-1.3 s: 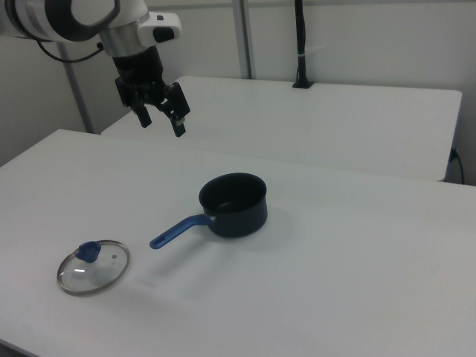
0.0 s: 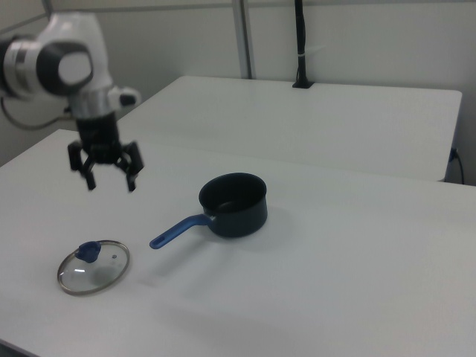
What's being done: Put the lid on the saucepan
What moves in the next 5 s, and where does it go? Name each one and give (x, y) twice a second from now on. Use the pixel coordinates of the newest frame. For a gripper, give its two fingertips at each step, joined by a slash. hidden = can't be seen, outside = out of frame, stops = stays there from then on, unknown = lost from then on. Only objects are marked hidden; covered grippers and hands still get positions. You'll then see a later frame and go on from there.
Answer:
glass lid with blue knob: (93, 266) (93, 266) (93, 266) (96, 265) (98, 264) (99, 261) (107, 241) (114, 221) (164, 202) (213, 182) (228, 183)
gripper: (133, 189)/(96, 189) (109, 226)/(77, 223) (100, 243)/(68, 240) (101, 251)/(73, 249) (111, 248)/(79, 246) (110, 251)/(81, 251) (107, 256)/(87, 256) (123, 214)/(104, 213) (145, 166)/(127, 163) (220, 164)/(205, 159) (234, 181)/(221, 175)

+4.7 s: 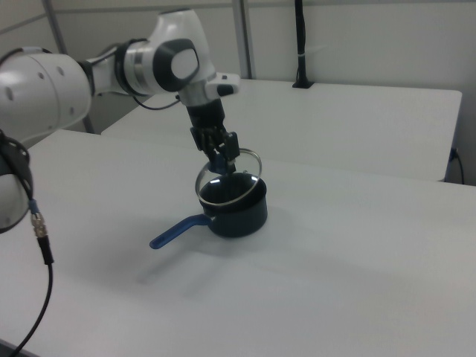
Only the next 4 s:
glass lid with blue knob: (228, 176) (228, 186) (228, 183) (228, 180) (230, 183) (232, 187) stops
gripper: (232, 173)/(218, 168) (232, 184)/(221, 178) (229, 188)/(218, 182) (232, 178)/(220, 172) (235, 180)/(224, 174) (238, 186)/(227, 180) (240, 187)/(222, 177) (210, 153)/(194, 144) (152, 143)/(131, 134)

